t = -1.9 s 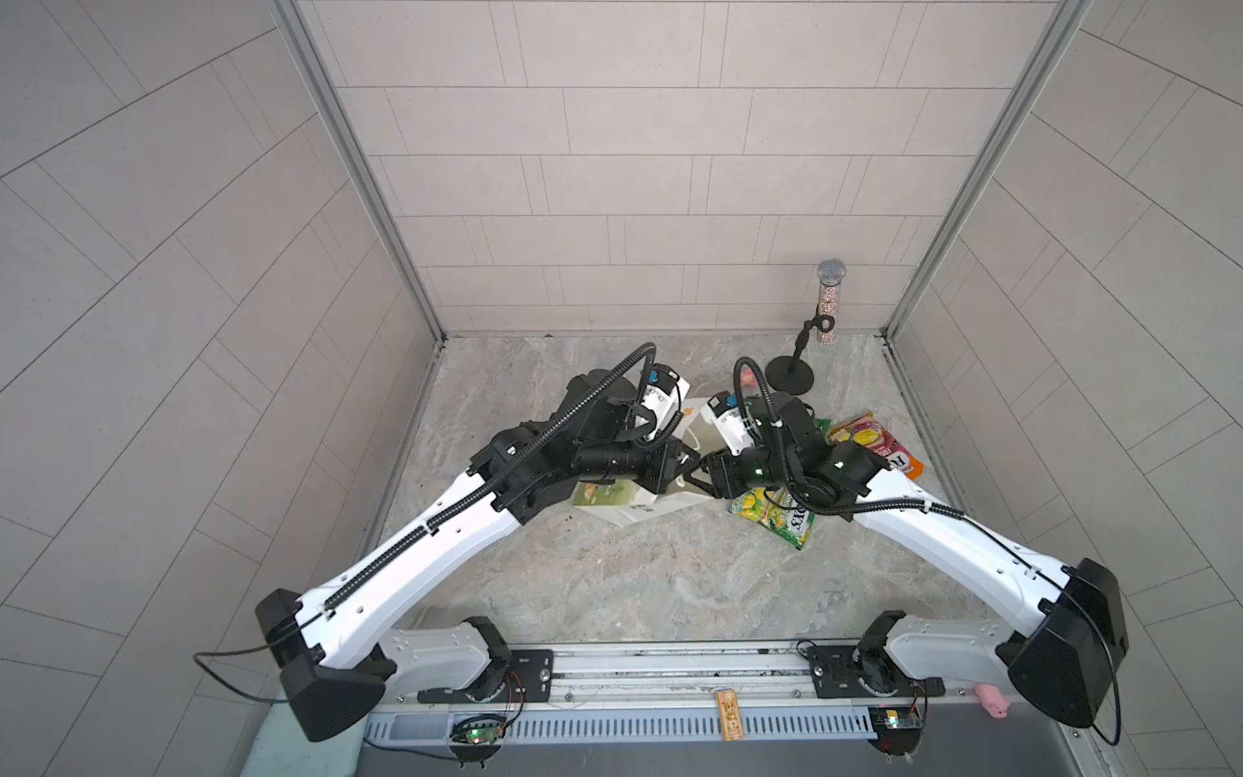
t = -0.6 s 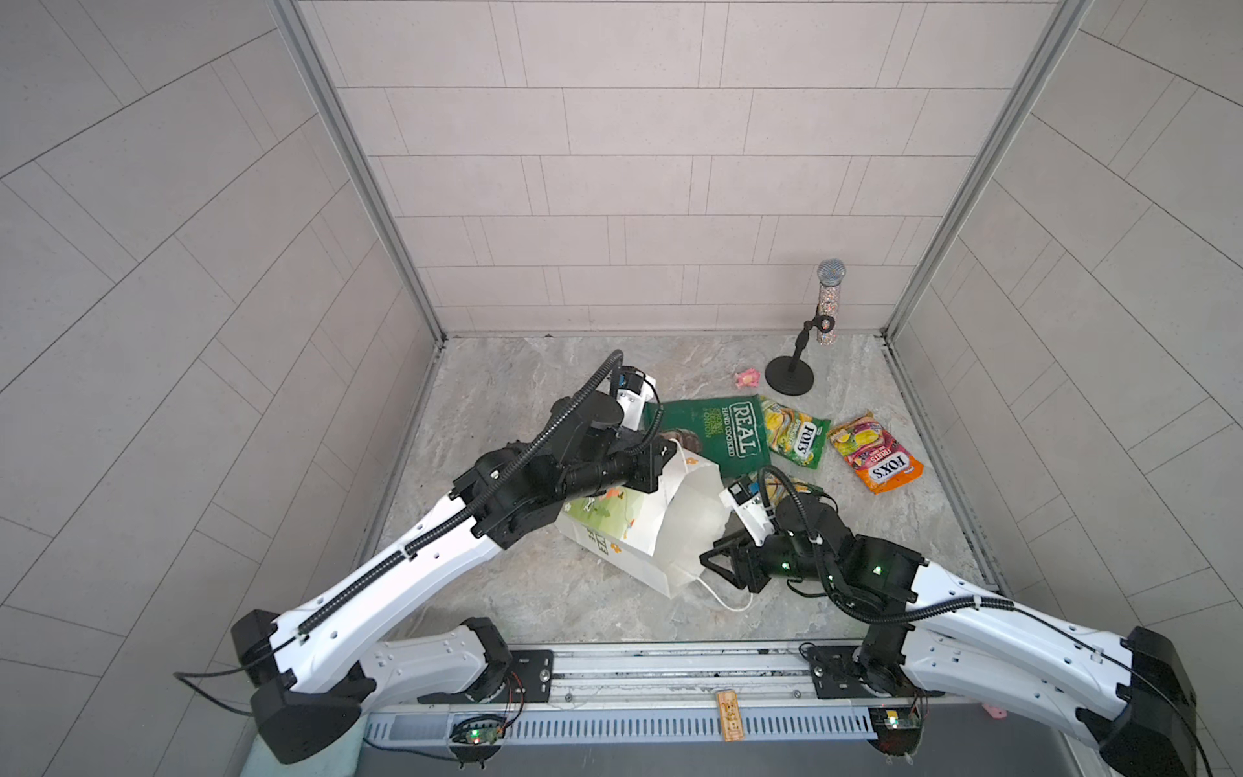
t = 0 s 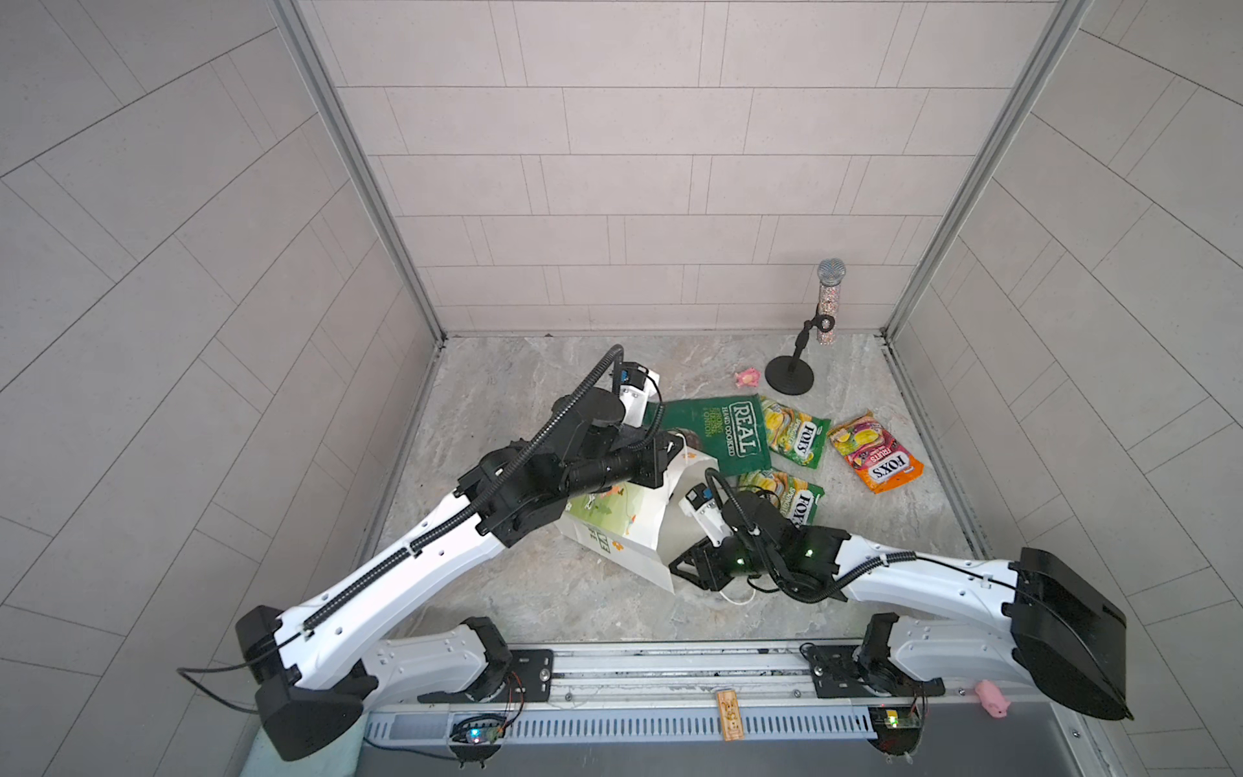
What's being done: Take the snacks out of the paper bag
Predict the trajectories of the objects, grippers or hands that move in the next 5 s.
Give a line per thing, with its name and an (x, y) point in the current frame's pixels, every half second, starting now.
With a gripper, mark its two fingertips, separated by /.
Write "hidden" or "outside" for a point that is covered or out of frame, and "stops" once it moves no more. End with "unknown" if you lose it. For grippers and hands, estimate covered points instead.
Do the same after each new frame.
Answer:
white paper bag: (641, 517) (637, 512) (634, 510) (628, 504) (622, 503) (620, 503) (620, 483) (614, 476) (603, 469) (590, 462) (594, 460)
yellow-green Fox's candy packet: hidden hidden hidden hidden hidden hidden (674, 474) (763, 420) (736, 477) (701, 542) (695, 546)
left gripper: (684, 447)/(680, 439) (686, 446)/(682, 439) (688, 445)/(684, 437) (691, 447)/(687, 439) (688, 447)/(684, 439) (656, 445)/(653, 437) (642, 423)/(638, 415) (610, 422)/(606, 414) (591, 421)/(587, 413) (573, 420)/(569, 412) (585, 404)/(581, 396)
right gripper: (668, 569)/(682, 552) (648, 540)/(654, 519) (645, 529)/(650, 509) (634, 521)/(640, 502) (617, 515)/(623, 498) (629, 511)/(631, 503) (678, 493)/(680, 485) (763, 441)/(765, 433) (739, 491)/(741, 483) (707, 548)/(709, 540) (717, 550)/(715, 538)

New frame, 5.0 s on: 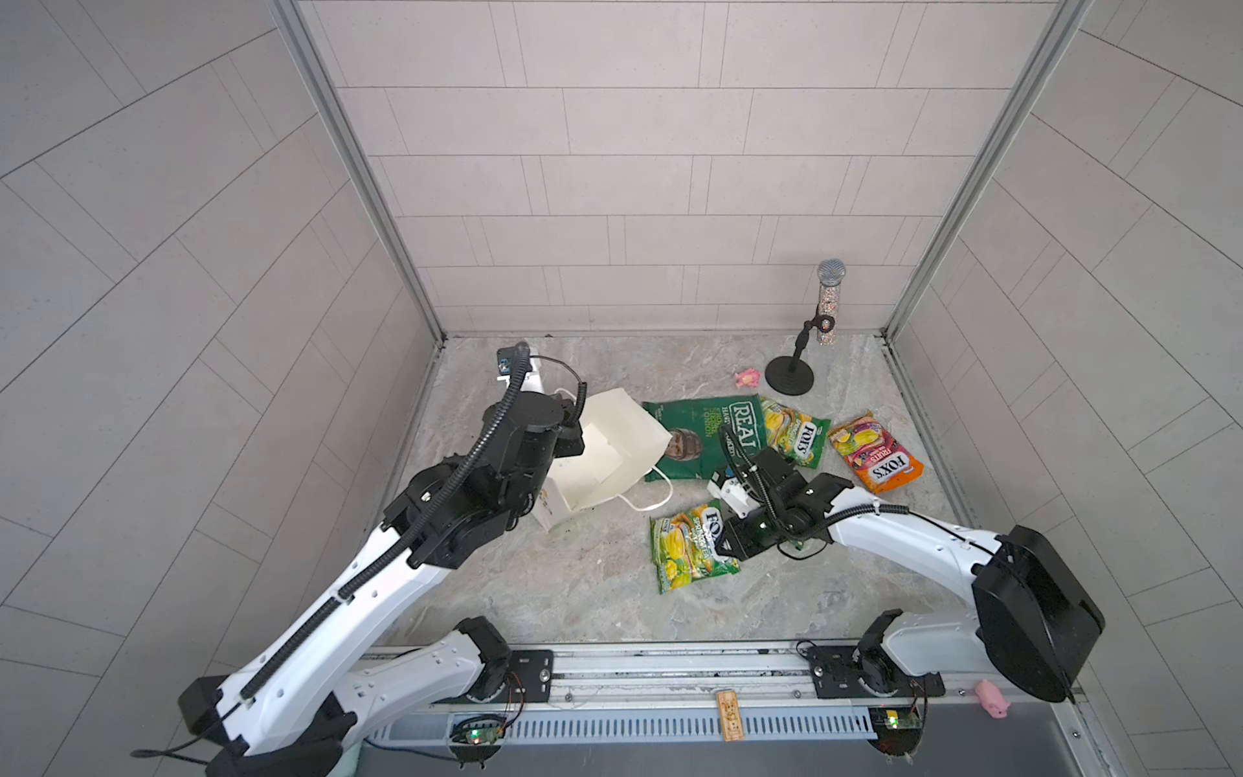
white paper bag: (594, 460) (592, 456) (597, 435) (635, 423) (628, 430) (618, 433) stops
left gripper: (585, 404)/(581, 396) (604, 388)/(600, 381) (611, 365)/(607, 358) (618, 353)/(612, 344) (565, 384)/(555, 364) (536, 387)/(525, 362) (519, 381)/(510, 354) (477, 408)/(478, 384) (488, 440)/(494, 425) (510, 448)/(501, 437) (532, 457)/(508, 448)
right gripper: (717, 550)/(715, 538) (746, 550)/(738, 526) (750, 548)/(742, 525) (753, 549)/(743, 526) (754, 550)/(744, 526) (770, 531)/(762, 505) (796, 504)/(791, 475) (855, 468)/(857, 442) (853, 466)/(869, 451) (841, 461)/(863, 452) (830, 457)/(856, 452)

